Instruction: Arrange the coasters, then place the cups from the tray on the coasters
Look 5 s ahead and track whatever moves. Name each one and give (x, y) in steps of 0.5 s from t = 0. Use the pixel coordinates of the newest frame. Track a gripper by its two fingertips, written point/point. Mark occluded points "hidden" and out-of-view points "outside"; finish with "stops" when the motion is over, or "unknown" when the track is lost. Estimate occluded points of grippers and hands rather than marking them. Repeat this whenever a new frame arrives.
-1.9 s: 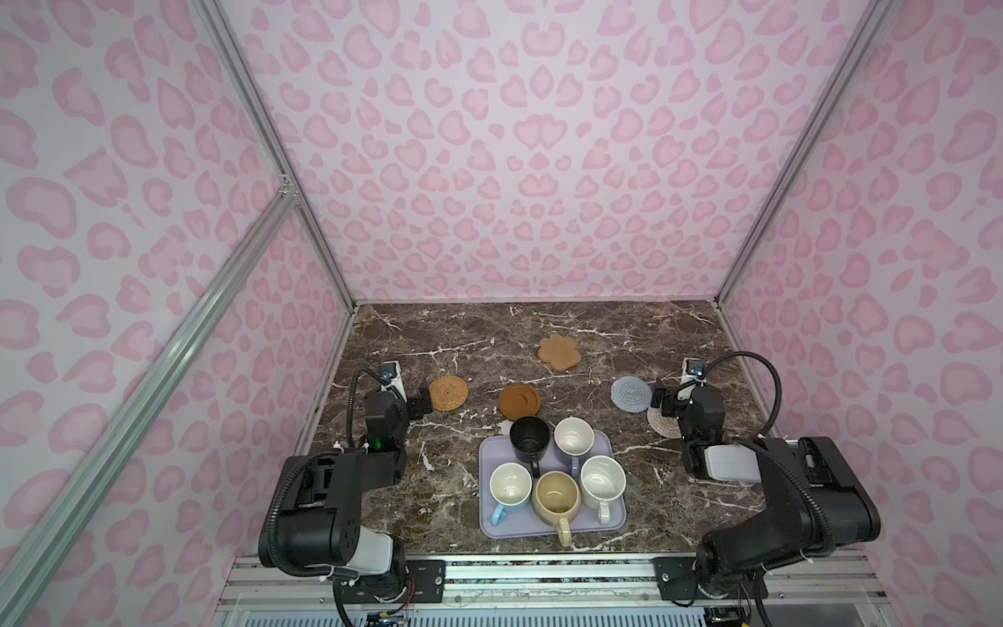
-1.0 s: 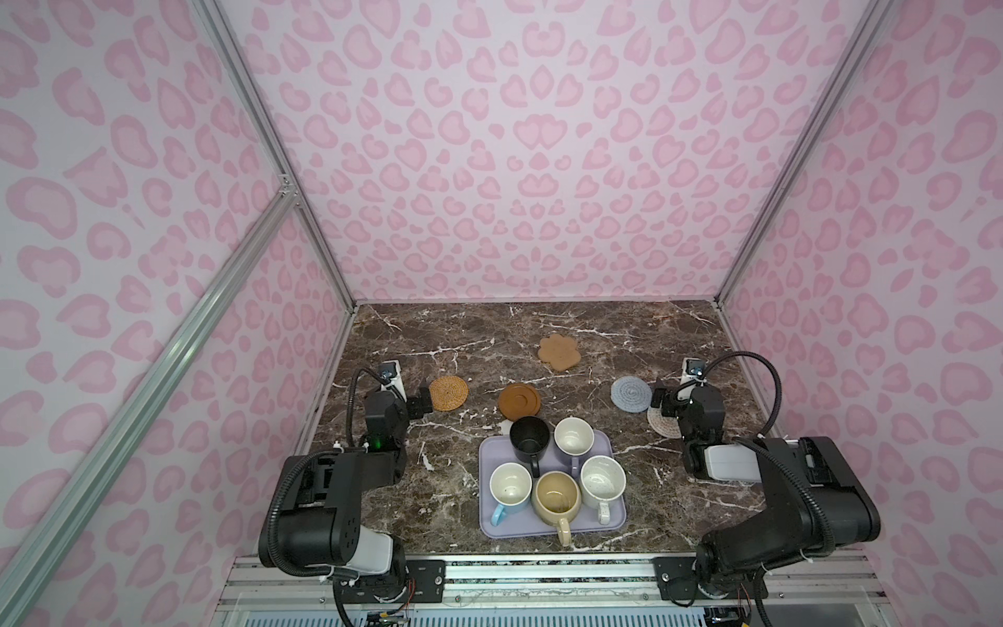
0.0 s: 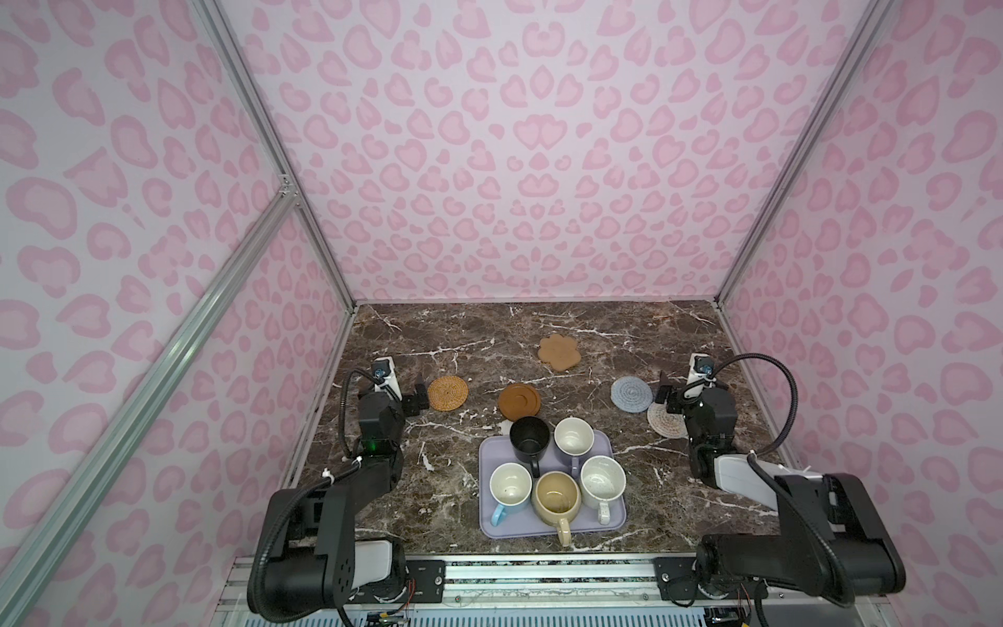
robot's left gripper: (380, 380)/(417, 375) (362, 365)/(397, 350) (385, 364)/(414, 351) (440, 372)/(471, 364) (431, 389)/(467, 378) (438, 386)/(469, 376) (442, 390)/(464, 383) (450, 387)/(469, 381) (456, 384)/(475, 378) (453, 378)/(474, 372) (442, 366)/(471, 357)
robot's right gripper: (662, 373)/(704, 375) (679, 346)/(722, 353) (631, 358)/(664, 357) (556, 375)/(590, 358) (522, 382)/(555, 362) (521, 384)/(555, 365) (517, 383)/(549, 366) (516, 383)/(548, 366) (517, 383)/(549, 366) (521, 379)/(555, 362) (536, 371)/(572, 355)

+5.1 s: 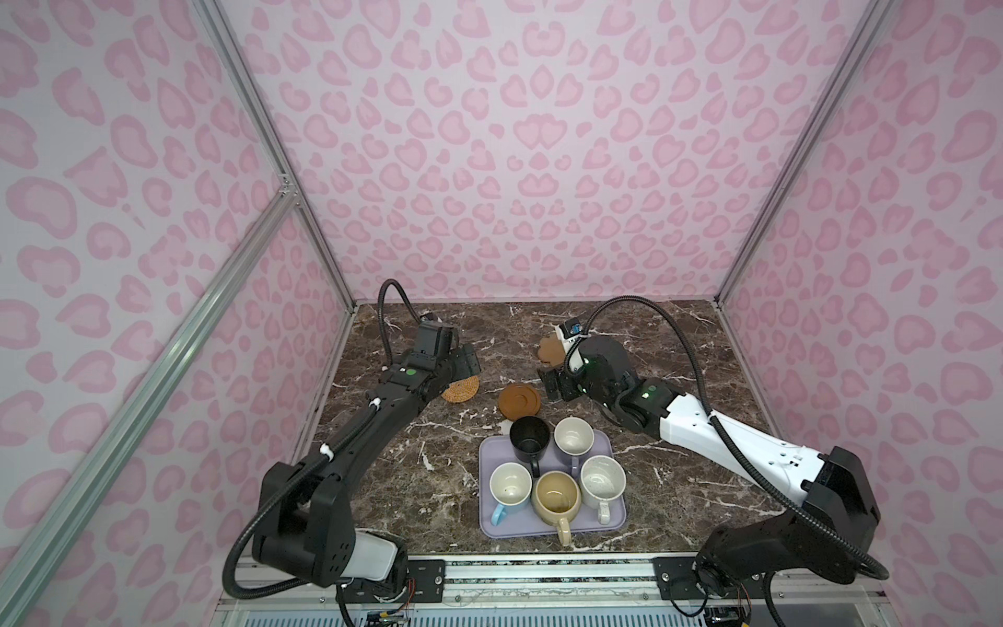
dark brown round coaster: (520, 401) (520, 401) (520, 401) (520, 401) (520, 401) (520, 401) (520, 401) (516, 397) (511, 386) stops
robot's left gripper: (439, 365)/(472, 354) (410, 363)/(448, 349) (424, 366)/(460, 353) (469, 378)/(504, 374) (485, 390)/(517, 389) (495, 391)/(518, 391) (498, 393)/(516, 394) (497, 389)/(512, 389) (495, 379)/(508, 379) (489, 376)/(506, 376) (485, 356)/(510, 354)
robot's right gripper: (538, 371)/(575, 355) (550, 374)/(588, 358) (558, 373)/(597, 360) (550, 373)/(587, 360) (543, 377)/(579, 365) (549, 377)/(584, 365) stops

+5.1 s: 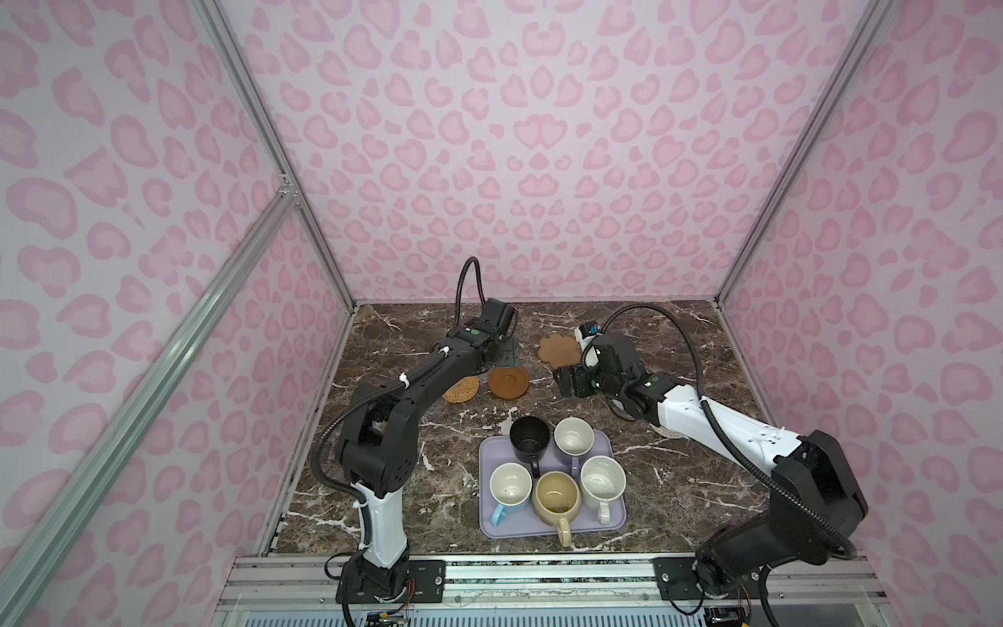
paw-shaped cork coaster: (559, 351) (559, 351) (559, 351) (559, 352) (558, 356) (557, 357) (557, 357) (556, 358) (555, 362) (553, 369) (553, 376)
robot's left gripper: (483, 353)/(512, 350) (486, 341)/(520, 332) (506, 334)/(537, 325) (517, 343)/(546, 334) (525, 351)/(551, 342) (533, 353)/(553, 347) (521, 358)/(542, 352) (512, 360)/(534, 354) (508, 360)/(529, 355) (503, 363)/(525, 357) (503, 367)/(524, 361)
robot's right gripper: (555, 374)/(590, 365) (571, 351)/(605, 346) (568, 340)/(590, 337) (565, 352)/(579, 350) (563, 360)/(575, 359) (570, 353)/(586, 352) (554, 341)/(575, 338) (552, 346)/(565, 341) (553, 348)/(564, 344) (550, 359)/(560, 353) (553, 366)/(563, 360)

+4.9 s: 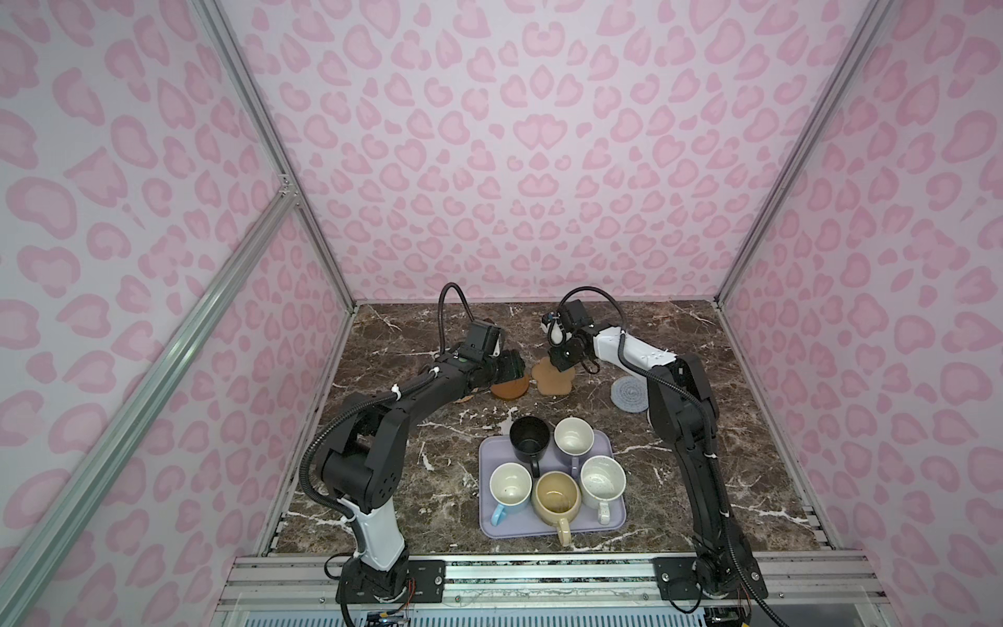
blue-gray round coaster: (630, 393) (630, 393) (630, 393) (630, 393) (630, 393) (630, 393) (630, 393) (630, 393) (627, 390) (619, 384) (609, 381)
robot's left gripper: (503, 367)/(524, 362) (503, 364)/(525, 358) (493, 357)/(524, 348) (503, 360)/(534, 354) (524, 361)/(558, 356) (538, 356)/(572, 352) (548, 360)/(581, 357) stops
robot's right gripper: (552, 365)/(562, 359) (553, 363)/(567, 355) (557, 359)/(589, 342) (591, 372)/(630, 359) (620, 374)/(658, 374) (634, 385)/(661, 390) (641, 389)/(661, 393) (639, 387)/(655, 389) (634, 384)/(647, 387) (625, 379)/(637, 381) (611, 371)/(623, 373)

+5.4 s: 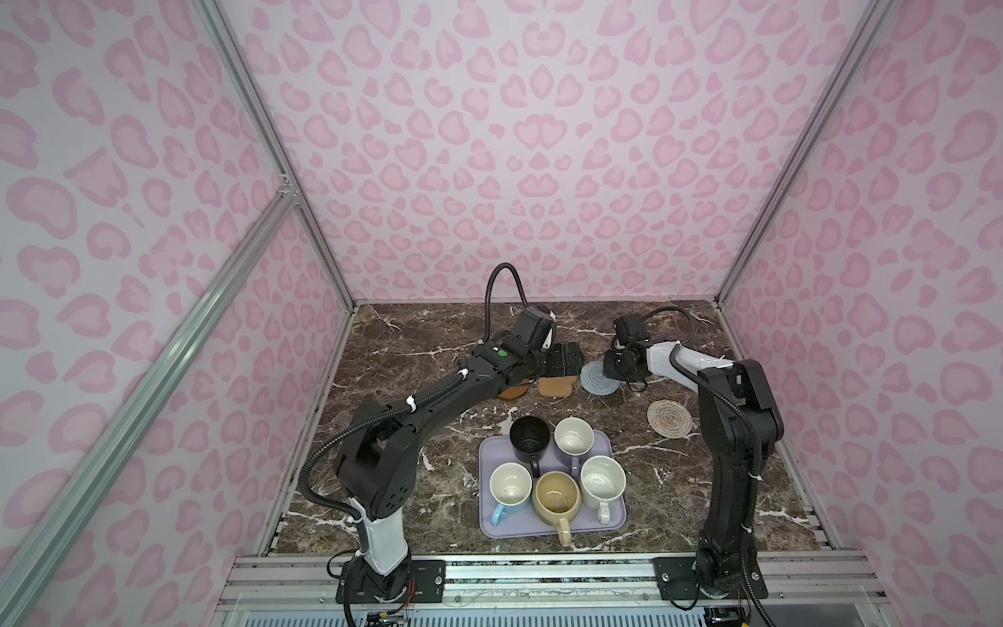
cream patterned round coaster: (669, 419) (669, 419) (669, 419) (669, 419) (669, 419) (669, 419) (667, 417) (661, 408) (654, 391) (650, 386) (647, 384)
robot's left gripper: (551, 360)/(584, 357) (547, 355)/(581, 352) (550, 359)/(584, 358) (581, 376)/(617, 380) (595, 380)/(631, 383) (599, 377)/(636, 380) (596, 378)/(633, 382) (593, 375)/(630, 378) (586, 364)/(622, 365) stops
robot's right gripper: (607, 371)/(619, 373) (607, 359)/(623, 361) (613, 355)/(651, 358) (637, 372)/(675, 379) (667, 404)/(700, 416) (671, 417)/(694, 425) (668, 419)/(688, 425) (662, 411)/(681, 417) (653, 393)/(671, 397) (650, 386)/(667, 391) (646, 386)/(664, 390)

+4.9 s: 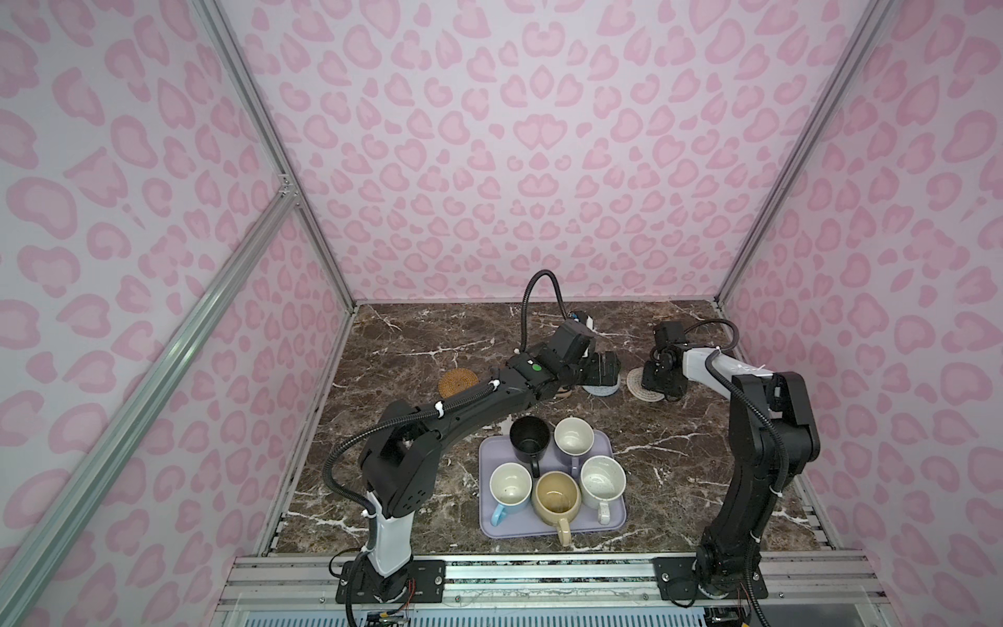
robot's left gripper: (584, 362)/(620, 362) (578, 360)/(615, 360) (552, 357)/(590, 358) (494, 380)/(533, 376) (512, 430)/(546, 424) (525, 449)/(550, 444) (532, 452)/(554, 448) (534, 447)/(556, 443) (534, 459)/(556, 456) stops
robot's right gripper: (646, 386)/(664, 390) (642, 373)/(671, 379) (627, 356)/(668, 358) (595, 374)/(626, 364) (571, 403)/(593, 381) (572, 403)/(596, 381) (576, 402)/(601, 380) (582, 400)/(608, 380) stops

